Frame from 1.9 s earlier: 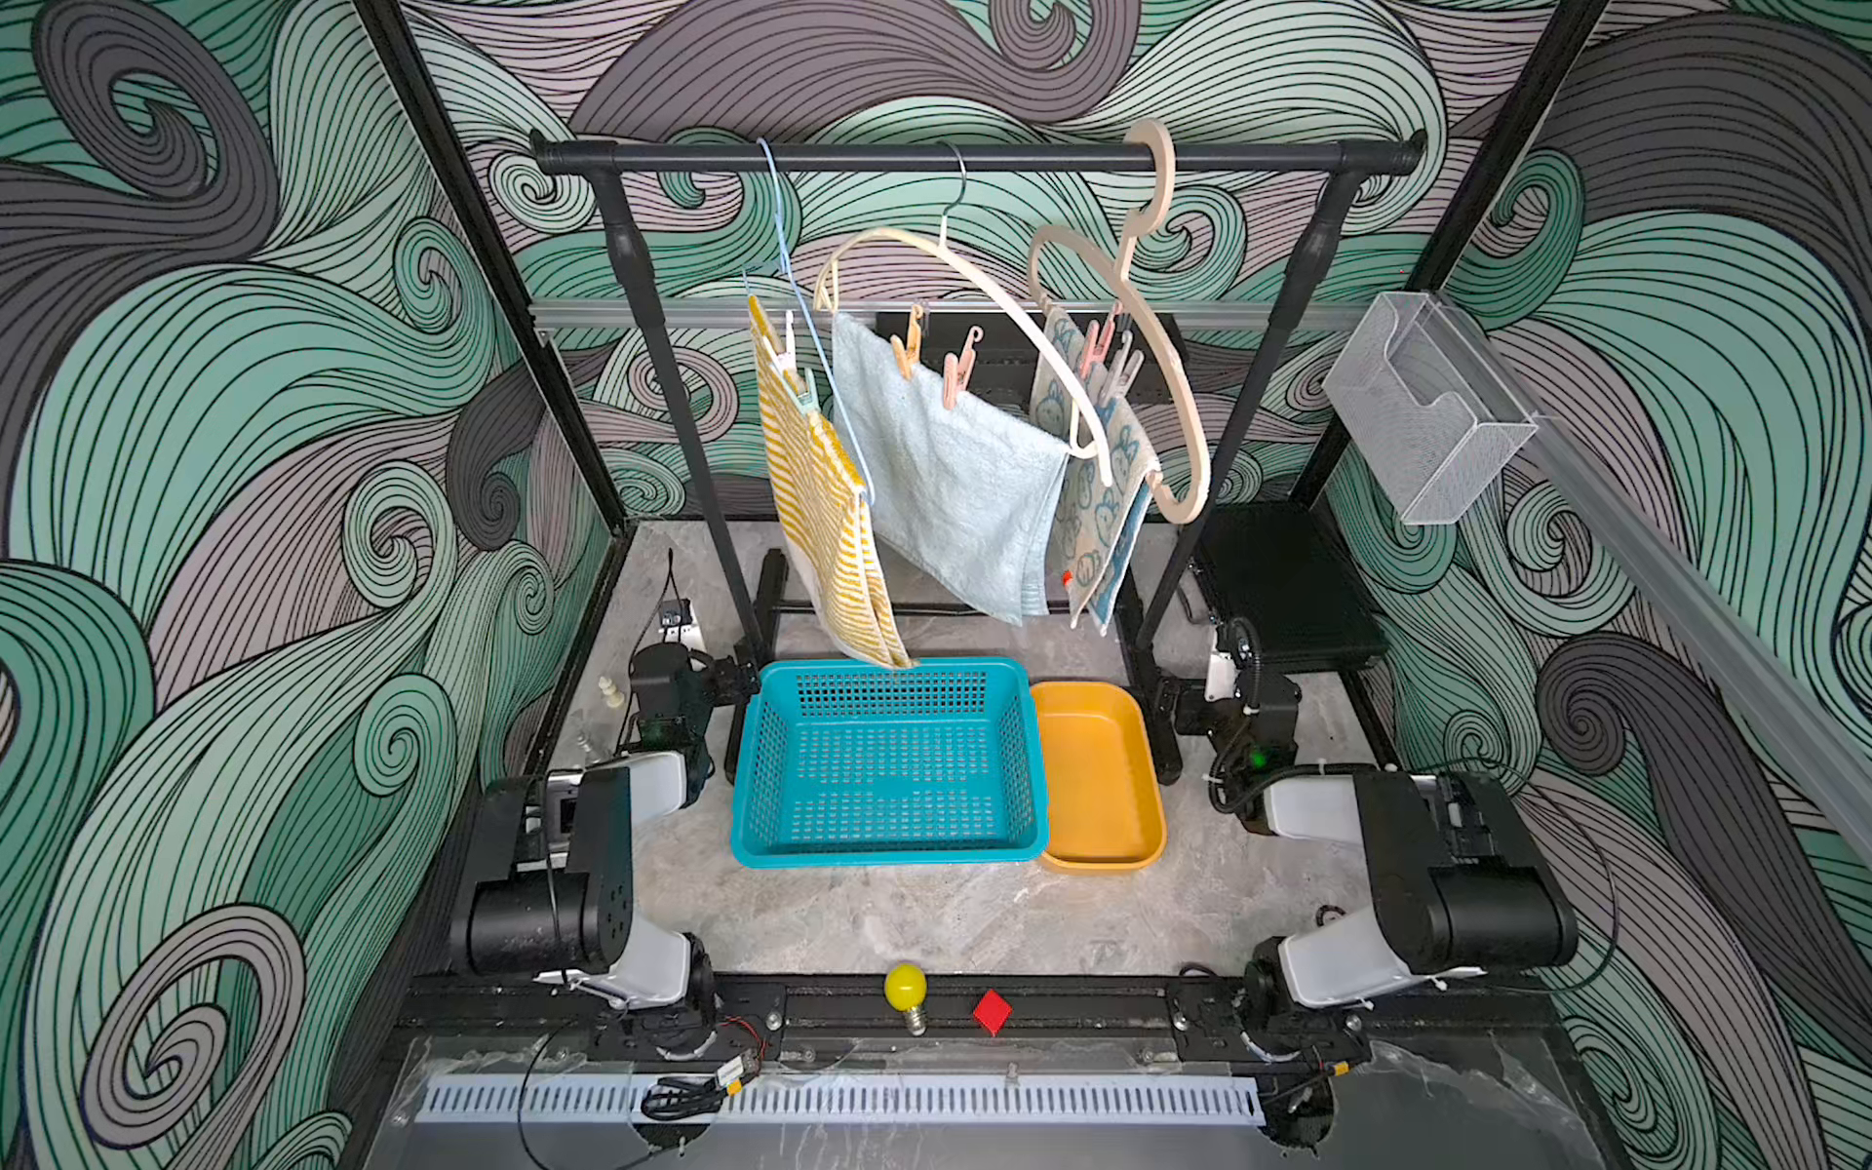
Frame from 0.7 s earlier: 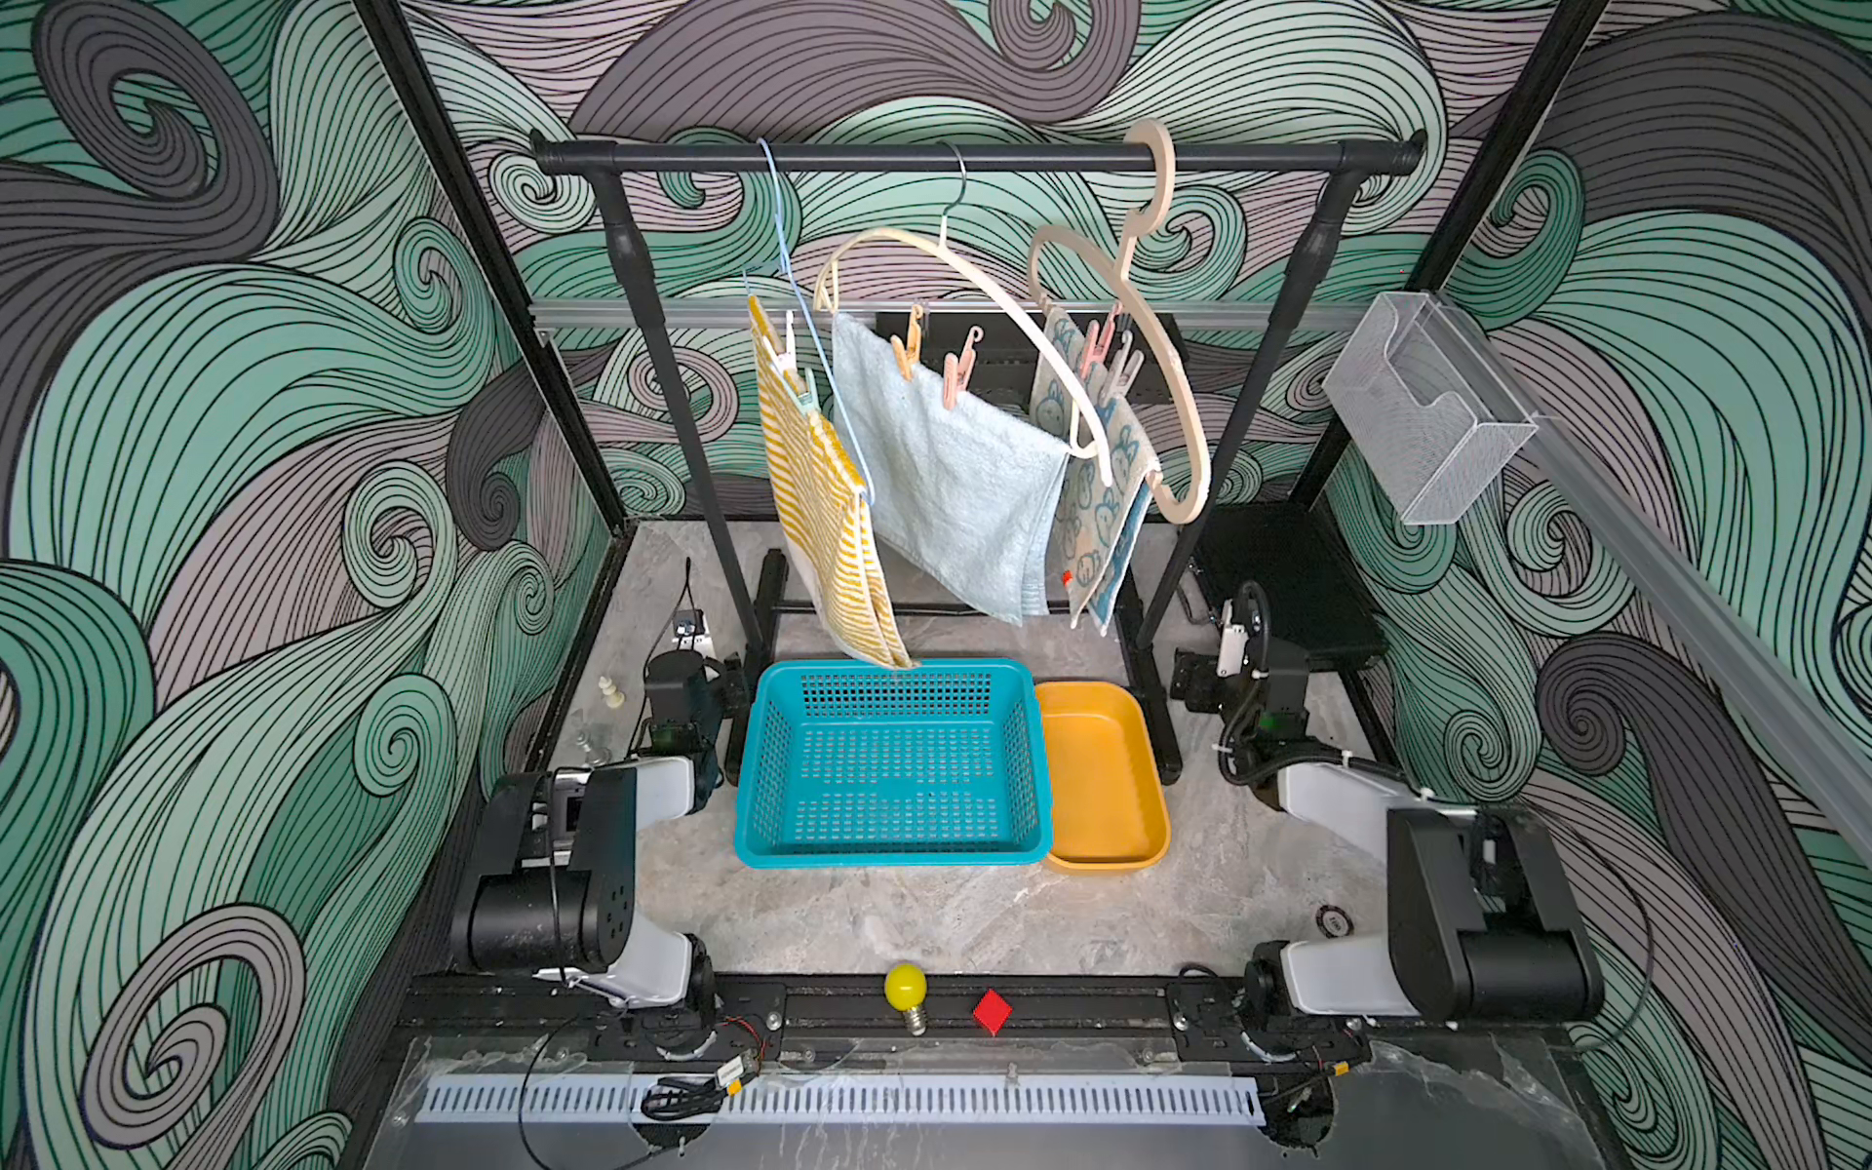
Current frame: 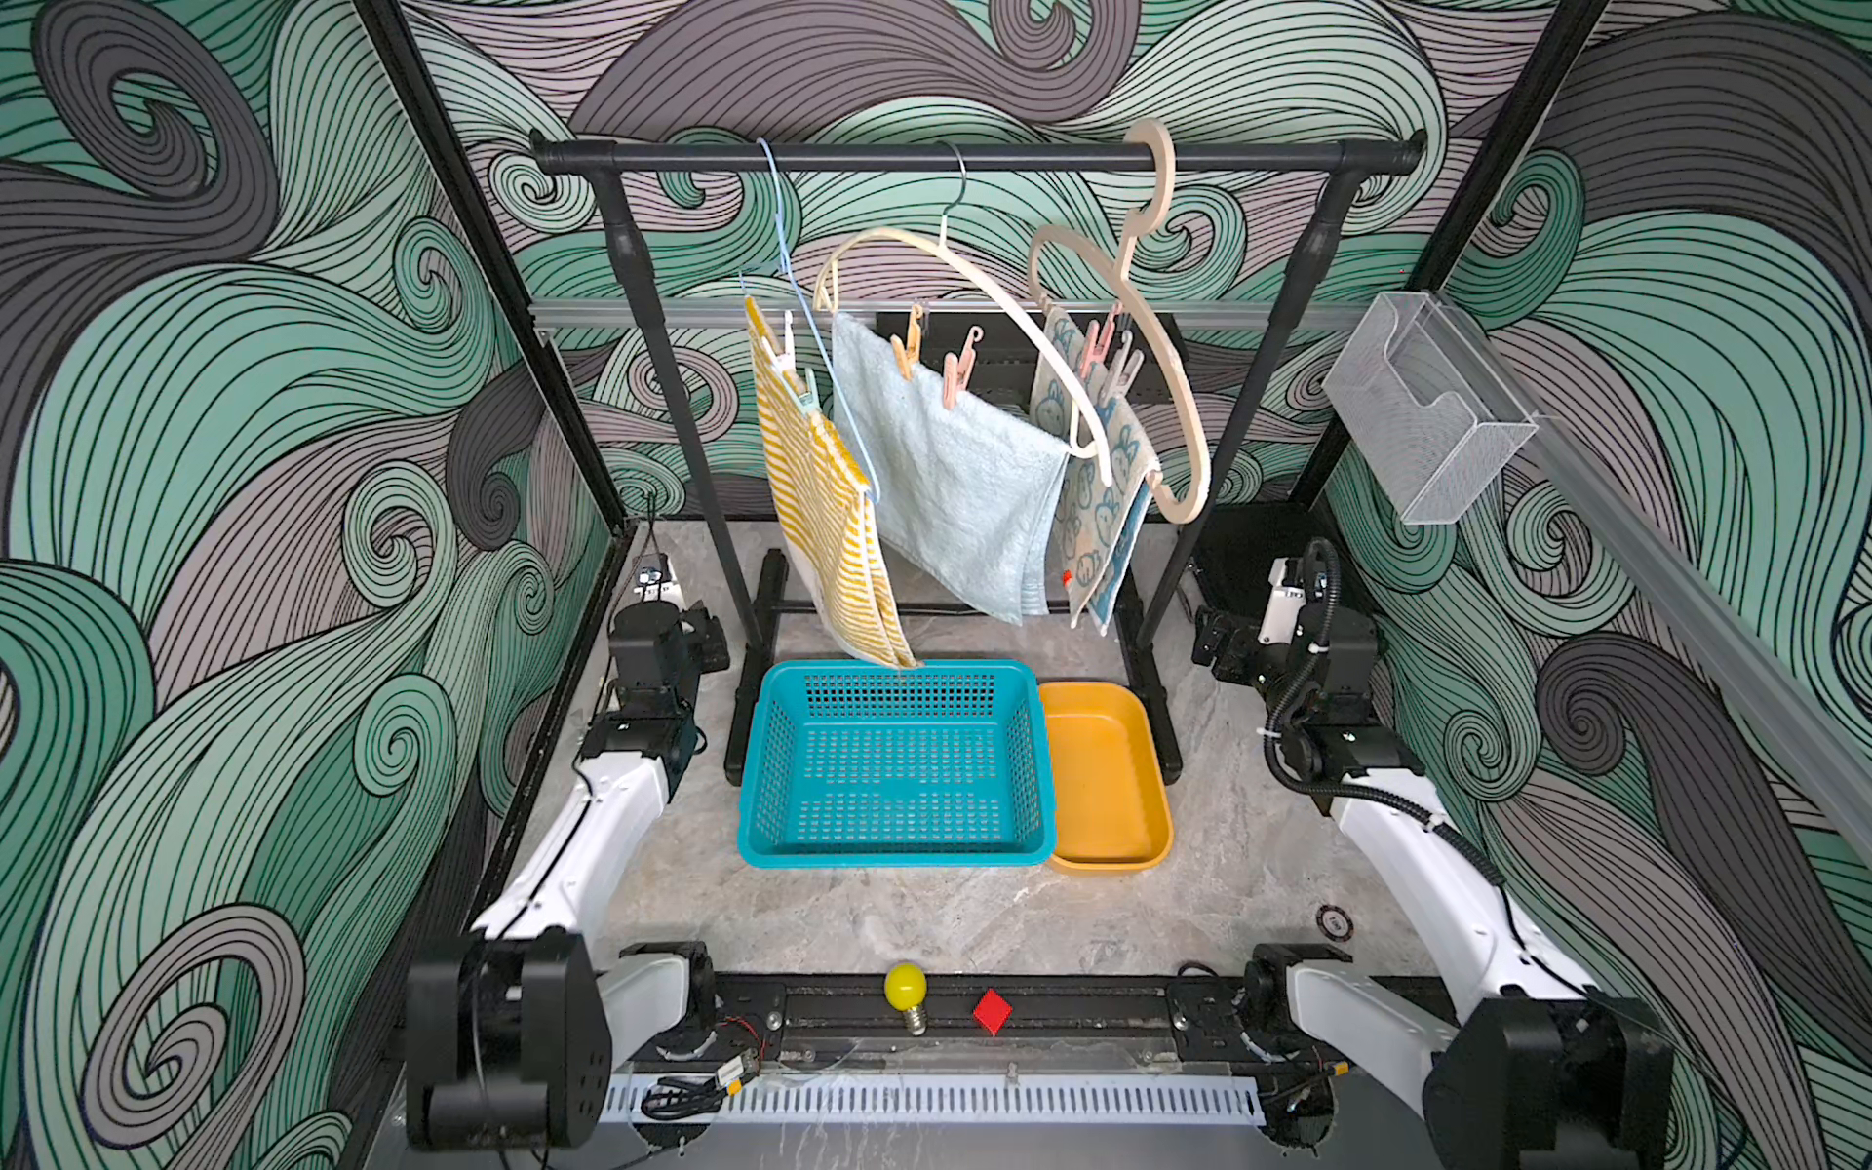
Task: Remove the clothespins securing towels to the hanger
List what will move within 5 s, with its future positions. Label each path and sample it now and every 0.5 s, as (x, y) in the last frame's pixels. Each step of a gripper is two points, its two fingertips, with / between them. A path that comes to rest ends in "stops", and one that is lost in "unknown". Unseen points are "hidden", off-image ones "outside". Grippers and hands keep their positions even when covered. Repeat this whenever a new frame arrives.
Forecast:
beige plastic hanger: (1126, 345) (1126, 345) (1126, 345) (1126, 345) (1126, 345) (1125, 341) (1123, 336) (1144, 310) (1202, 345) (1231, 468) (1162, 574)
bunny print towel: (1091, 474) (1091, 474) (1091, 474) (1091, 474) (1091, 474) (1085, 472) (1079, 471) (1109, 436) (1144, 471) (1188, 573) (1142, 683)
grey clothespin: (1120, 371) (1120, 371) (1120, 371) (1120, 371) (1120, 371) (1117, 370) (1114, 369) (1135, 345) (1185, 380) (1223, 491) (1163, 601)
pink clothespin: (1094, 348) (1094, 348) (1094, 348) (1094, 348) (1094, 348) (1087, 345) (1079, 342) (1103, 316) (1150, 342) (1190, 453) (1123, 567)
robot's left gripper: (674, 611)/(700, 607) (677, 608)/(710, 597) (684, 609)/(725, 602) (696, 605)/(736, 600) (700, 605)/(739, 601) (702, 605)/(741, 601) (701, 606)/(740, 602) (701, 606)/(740, 602) (697, 605)/(737, 601) (698, 625)/(739, 621) (701, 649)/(741, 646)
robot's right gripper: (1199, 611)/(1266, 624) (1241, 546)/(1311, 556) (1292, 503)/(1354, 496) (1233, 459)/(1281, 453) (1168, 447)/(1220, 436) (1185, 438)/(1208, 434) (1210, 431)/(1216, 430) (1236, 412)/(1242, 411) (1294, 463)/(1301, 463) (1322, 568)/(1329, 567) (1303, 670)/(1308, 669)

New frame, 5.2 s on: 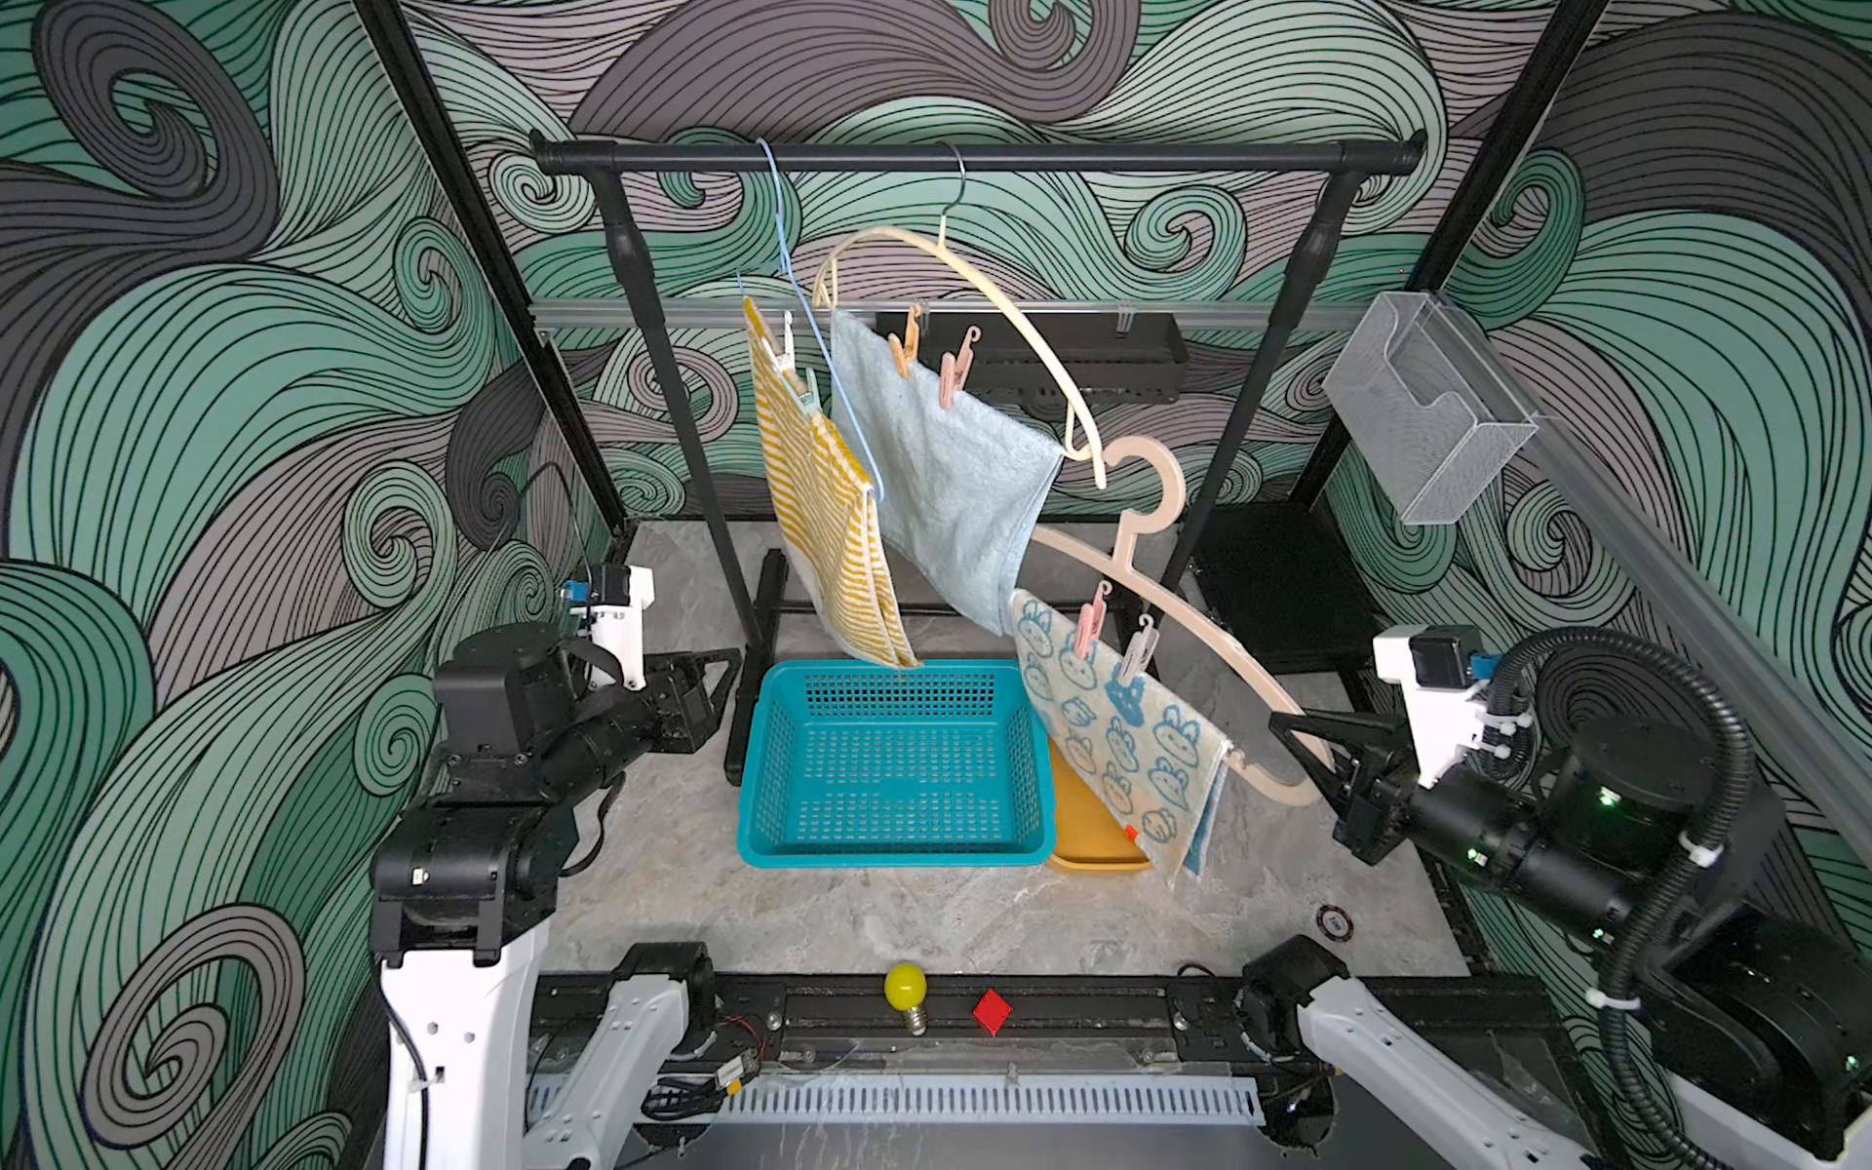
beige plastic hanger: (1129, 623) (1065, 629) (982, 595) (928, 611) (894, 622) (861, 633) (850, 648) (858, 667) (866, 685) stops
bunny print towel: (1120, 734) (1038, 749) (971, 715) (924, 736) (899, 743) (875, 753) (869, 761) (869, 776) (869, 790) stops
grey clothespin: (1135, 652) (1062, 670) (995, 631) (948, 649) (918, 660) (888, 671) (877, 686) (876, 703) (876, 721) stops
pink clothespin: (1091, 620) (1006, 643) (937, 610) (892, 636) (859, 652) (831, 665) (825, 681) (825, 701) (826, 721) stops
cream hanger with light blue towel: (948, 424) (898, 445) (888, 432) stops
robot's left gripper: (699, 656)/(739, 655) (698, 668)/(740, 670) (710, 670)/(750, 675) (718, 671)/(757, 677) (708, 687)/(747, 692) (702, 692)/(741, 696) (716, 696)/(753, 699) (741, 688)/(775, 691) (807, 689)/(834, 695) (827, 653)/(849, 657) (848, 640)/(861, 642)
robot's right gripper: (1269, 714)/(1273, 712) (1214, 720)/(1217, 717) (1154, 666)/(1156, 662) (1099, 667)/(1101, 664) (1067, 669)/(1068, 666) (1031, 667)/(1032, 664) (1008, 675)/(1009, 672) (999, 695)/(1001, 692) (995, 710)/(997, 707) (1002, 720)/(1003, 717) (1005, 723)/(1006, 720)

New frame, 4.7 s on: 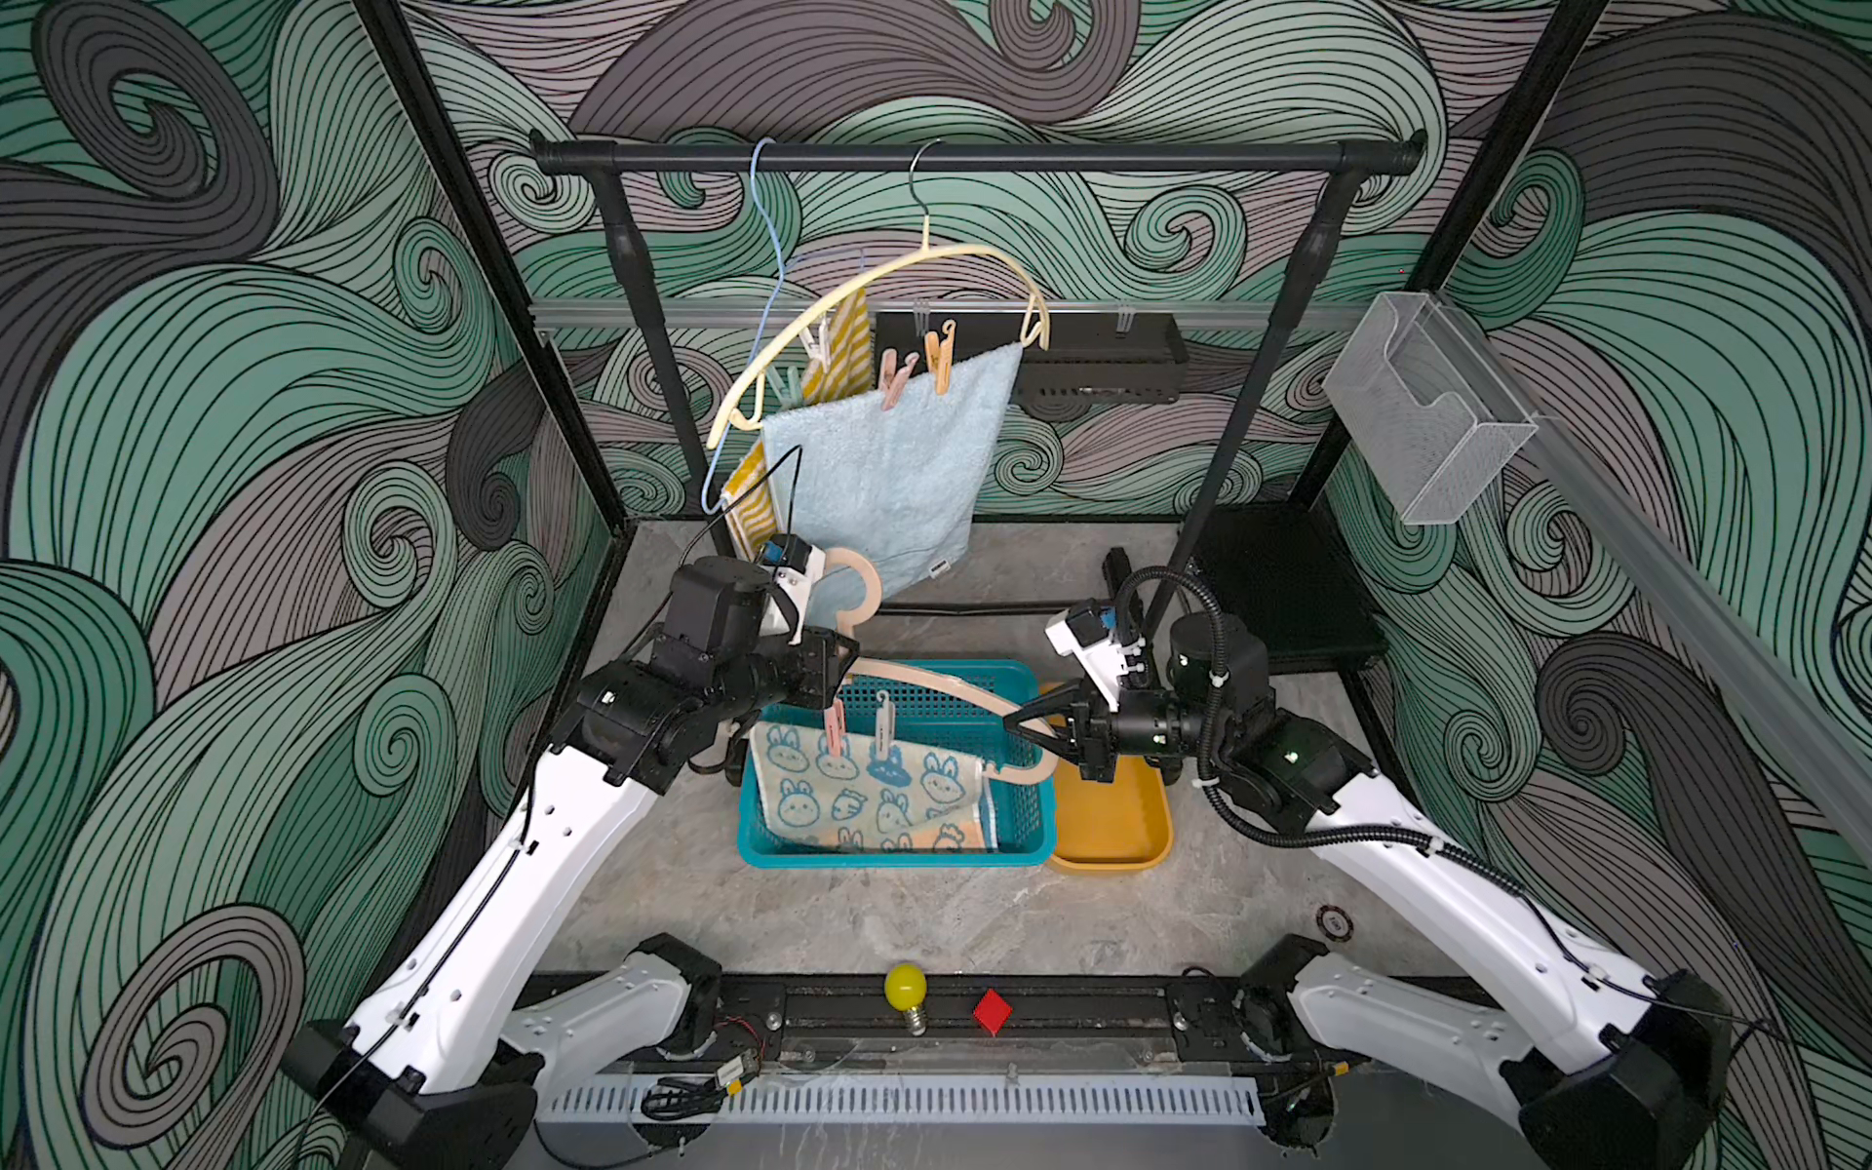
beige plastic hanger: (872, 693) (875, 696) (875, 709) (875, 722) (875, 734) (878, 741) (884, 741) (893, 737) stops
grey clothespin: (883, 725) (886, 728) (887, 740) (888, 752) (889, 763) (893, 770) (902, 769) (912, 763) stops
pink clothespin: (834, 725) (839, 728) (839, 742) (839, 756) (839, 769) (843, 779) (851, 779) (861, 775) stops
robot's left gripper: (835, 647)/(856, 650) (853, 642)/(861, 643) (855, 654)/(863, 655) (865, 673)/(875, 674) (854, 684)/(863, 684) (854, 696)/(863, 696) (862, 699)/(871, 699) (877, 688)/(886, 688) stops
robot's right gripper: (1004, 721)/(1006, 718) (1007, 725)/(1008, 722) (1009, 731)/(1027, 700) (1028, 747)/(1047, 711) (998, 792)/(1015, 755) (942, 829)/(963, 790) (909, 809)/(937, 772) (902, 791)/(936, 759) (892, 778)/(928, 747) (888, 784)/(925, 754) (885, 783)/(914, 758)

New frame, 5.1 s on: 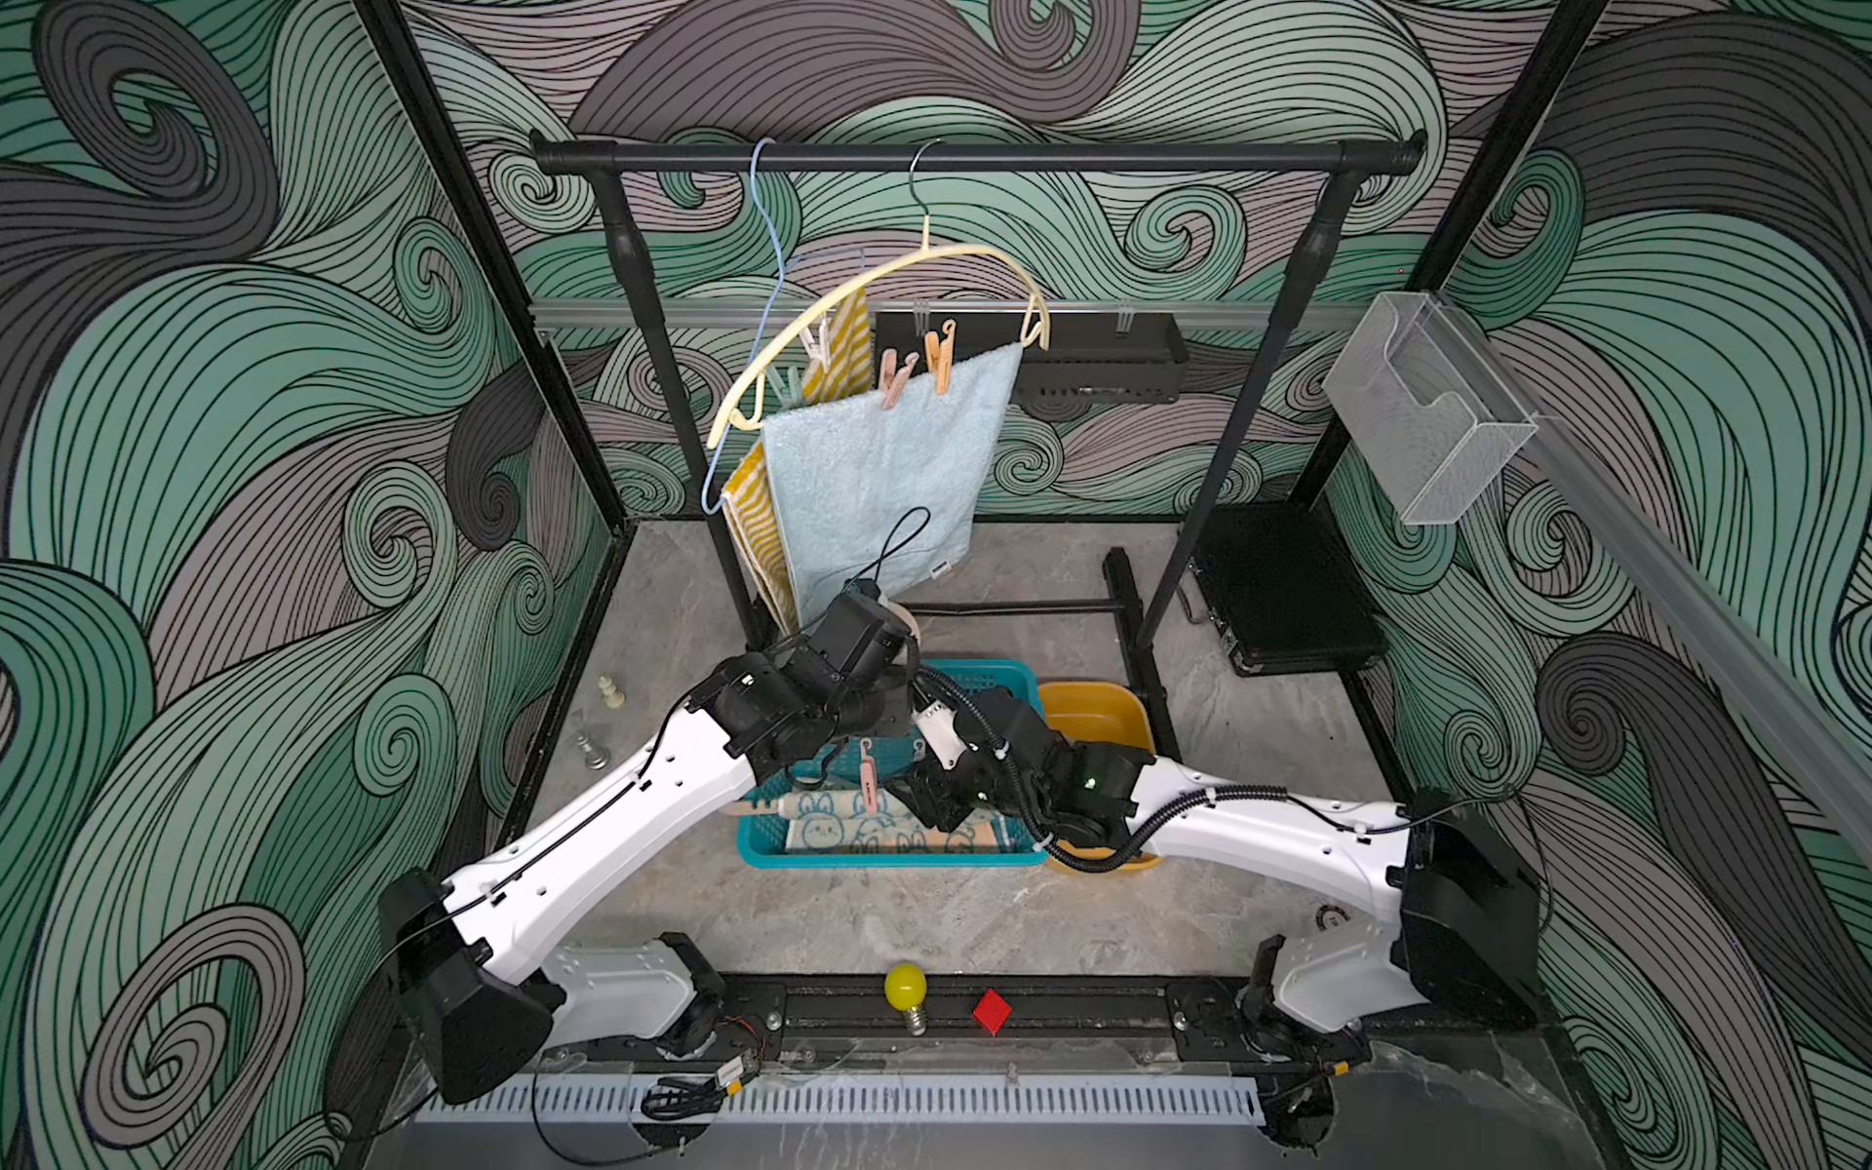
grey clothespin: (918, 766) (917, 768) (916, 769) (916, 773) (916, 775) (915, 776) (913, 778) (911, 780) (910, 779) (917, 772) (962, 746)
robot's right gripper: (885, 783)/(913, 759) (884, 784)/(910, 759) (887, 783)/(907, 763) (889, 785)/(907, 767) (889, 787)/(905, 769) (890, 788)/(902, 773) (891, 785)/(898, 777) (890, 780)/(896, 773) (892, 757)/(899, 751) (900, 746)/(907, 741) (944, 720)/(950, 713)

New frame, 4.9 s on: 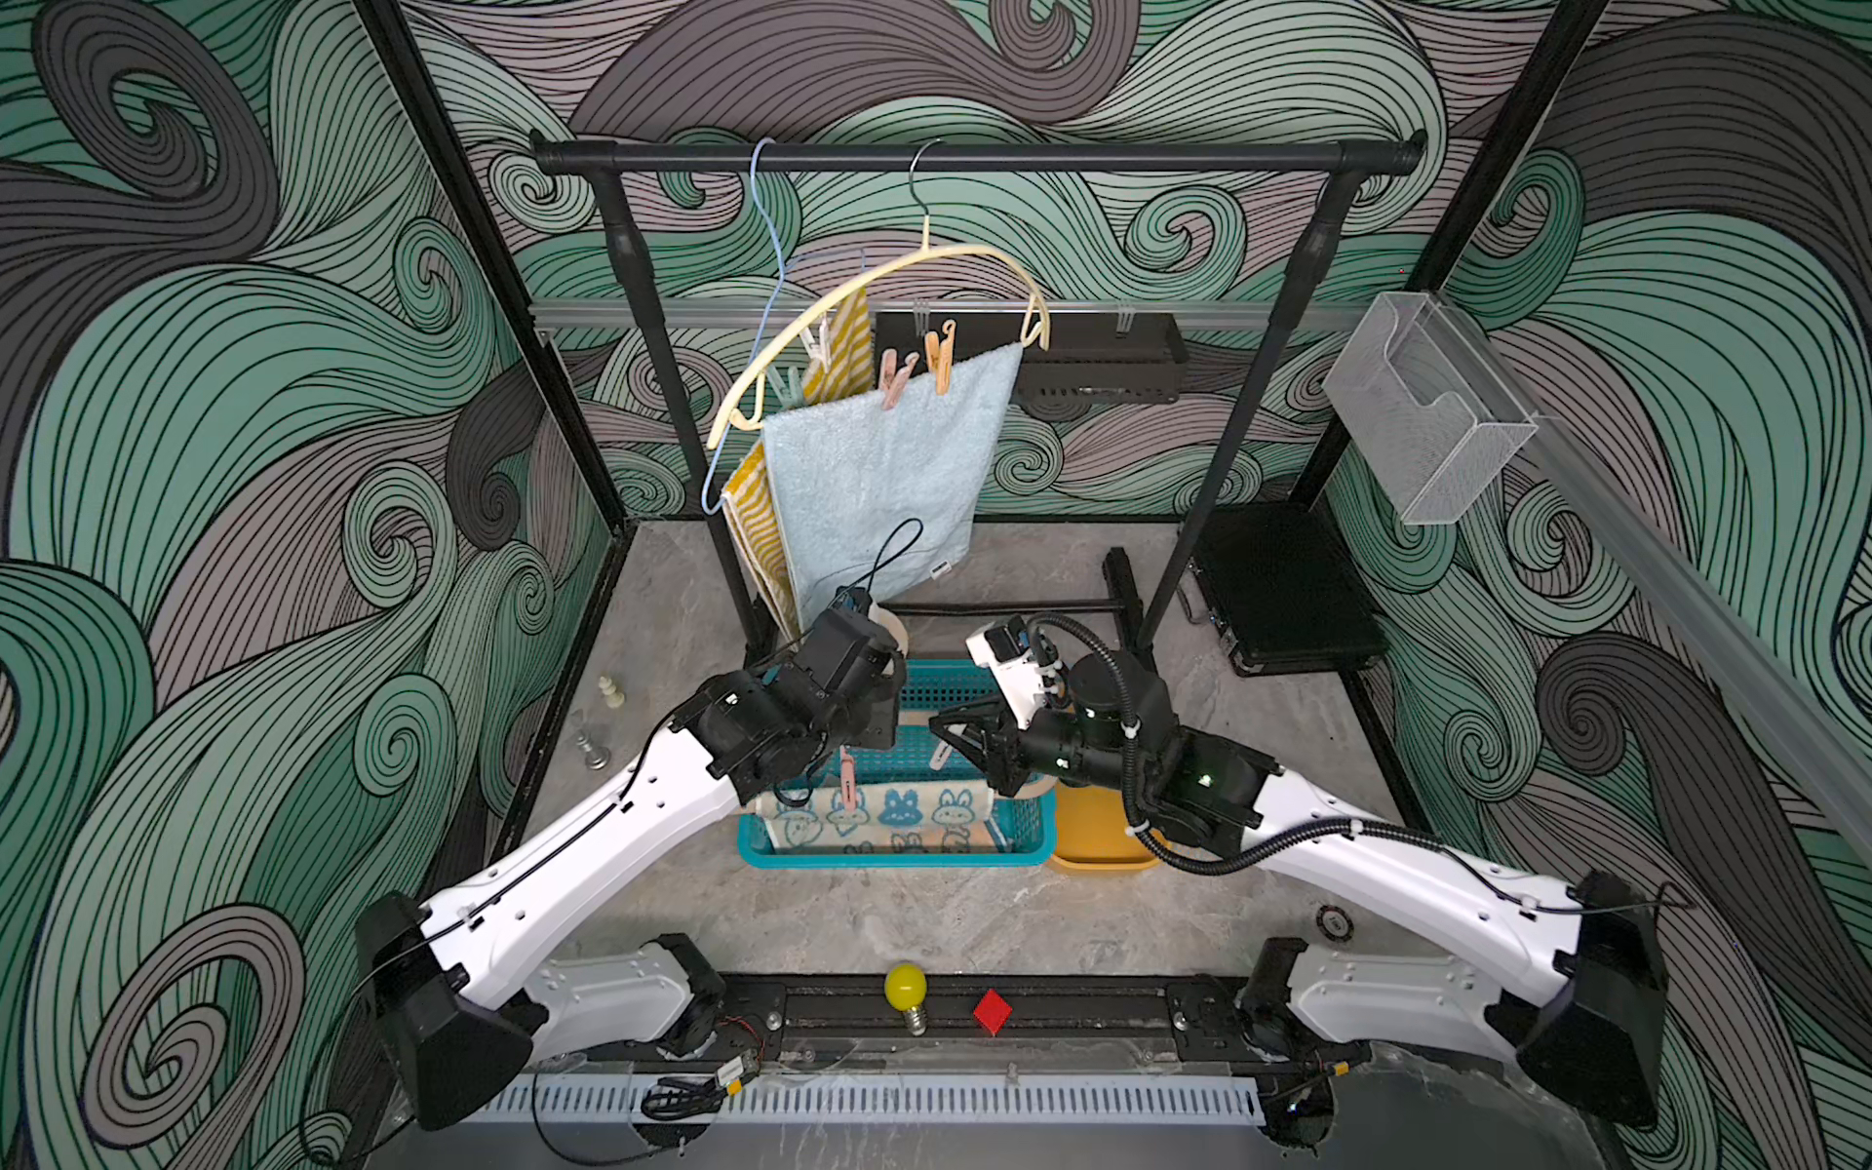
beige plastic hanger: (880, 731) (866, 722) (864, 722) (864, 724) (866, 725) (867, 727) (876, 730) (892, 727) (905, 722) (915, 714) (920, 711)
grey clothespin: (945, 749) (1073, 728) hidden hidden hidden (1098, 735) (1088, 735) (1088, 734) hidden hidden hidden
pink clothespin: (845, 775) (837, 763) (835, 763) (834, 765) (835, 766) (837, 766) (844, 766) (862, 763) (872, 757) (880, 749) (885, 744)
robot's left gripper: (868, 695)/(877, 696) (852, 682)/(862, 683) (848, 682)/(858, 683) (851, 684)/(861, 684) (854, 685)/(863, 686) (856, 685)/(865, 686) (863, 688)/(872, 689) (885, 684)/(894, 686) (890, 678)/(899, 679) (898, 668)/(907, 669) (904, 667)/(913, 667)
robot's right gripper: (932, 722)/(938, 716) (1065, 699)/(1074, 695) (1133, 704)/(1142, 704) (1120, 715)/(1129, 716) (1112, 711)/(1124, 713) (1092, 691)/(1130, 699) (1094, 673)/(1129, 675) (1067, 737)/(1092, 717) (991, 771)/(1014, 740) (916, 775)/(940, 743) (884, 767)/(909, 737)

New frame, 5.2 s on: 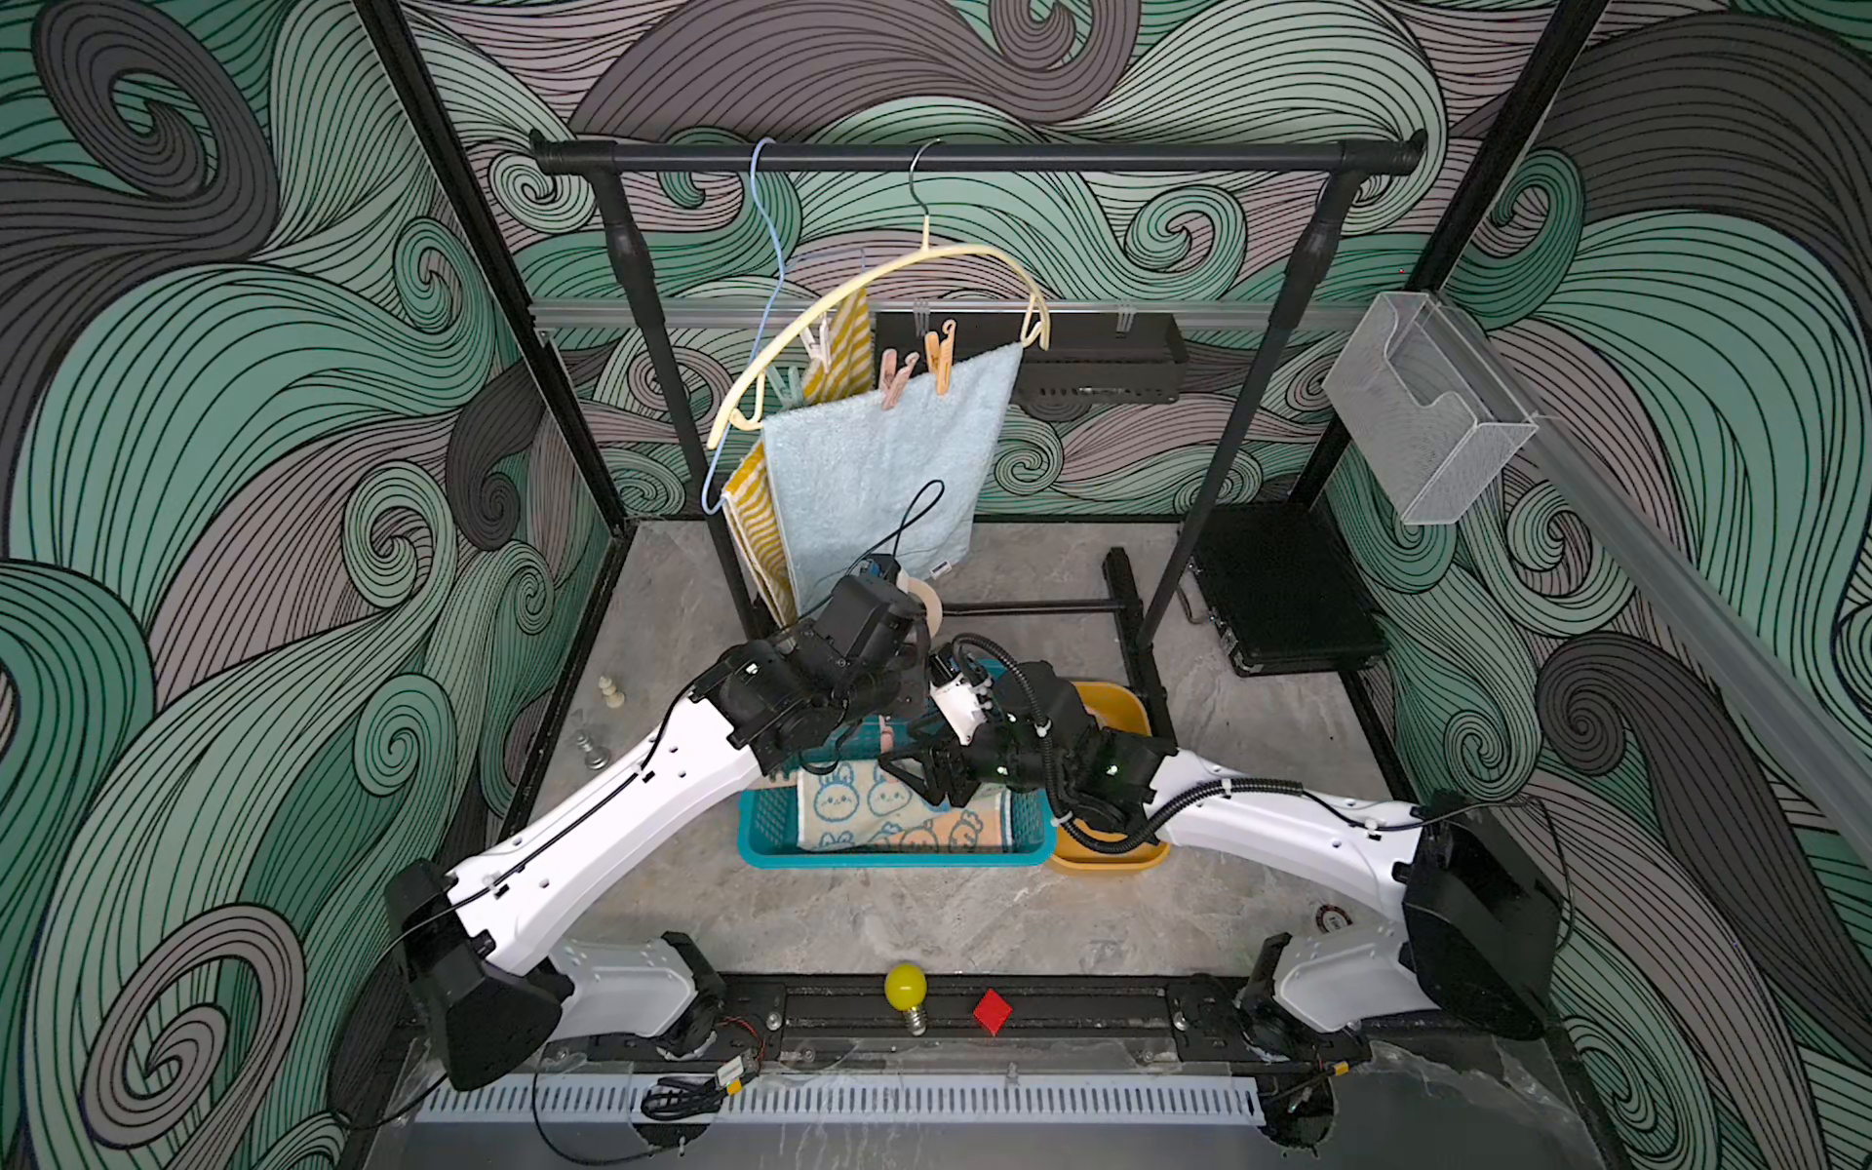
robot's left gripper: (906, 666)/(915, 667) (901, 665)/(910, 666) (899, 670)/(907, 670) (905, 675)/(914, 675) (898, 680)/(907, 680) (900, 677)/(909, 677) (902, 667)/(912, 668) (917, 673)/(927, 675) (917, 679)/(926, 681) (915, 674)/(924, 676) (871, 686)/(911, 694)
robot's right gripper: (880, 761)/(906, 733) (874, 757)/(898, 733) (885, 770)/(907, 744) (880, 775)/(903, 747) (870, 765)/(892, 739) (884, 783)/(908, 753) (926, 769)/(953, 731) (976, 719)/(1004, 683) (958, 734)/(978, 704) (959, 726)/(961, 723) (970, 722)/(971, 720)

